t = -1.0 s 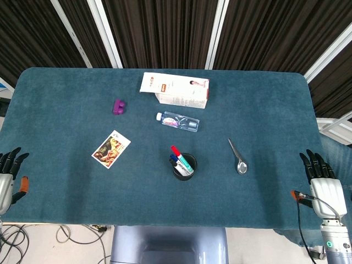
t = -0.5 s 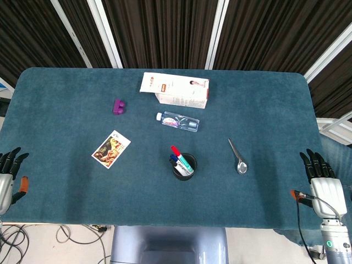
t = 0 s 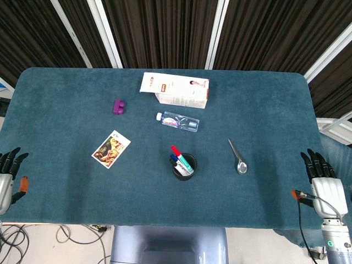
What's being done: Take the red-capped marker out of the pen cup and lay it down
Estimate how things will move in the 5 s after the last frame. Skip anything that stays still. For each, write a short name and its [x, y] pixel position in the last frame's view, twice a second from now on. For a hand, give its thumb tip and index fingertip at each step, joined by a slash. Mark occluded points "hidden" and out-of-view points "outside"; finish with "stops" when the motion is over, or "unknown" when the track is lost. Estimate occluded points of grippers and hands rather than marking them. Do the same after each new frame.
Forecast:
right robot hand: [292, 190]/[301, 153] [289, 193]/[298, 155] [272, 181]/[274, 145] [234, 166]/[228, 140] [208, 157]/[204, 142] [187, 157]/[182, 147] [179, 157]/[176, 148] [178, 158]/[175, 150] [179, 157]/[179, 150] [180, 158]/[179, 151] [185, 156]/[185, 147]

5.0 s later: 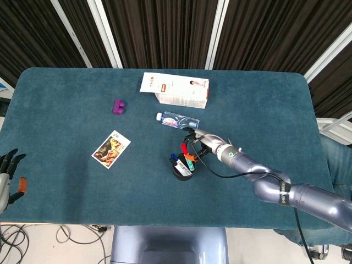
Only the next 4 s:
red-capped marker: [188, 157] [204, 144] [220, 150] [219, 162] [216, 168] [204, 164] stops
right robot hand: [185, 156]/[185, 147] [203, 143]/[203, 132] [219, 149]/[218, 137] [217, 161]/[216, 149] [213, 166]/[212, 155] [213, 164]/[208, 134] [240, 147]/[239, 109] [269, 172]/[271, 134] [292, 191]/[298, 154]

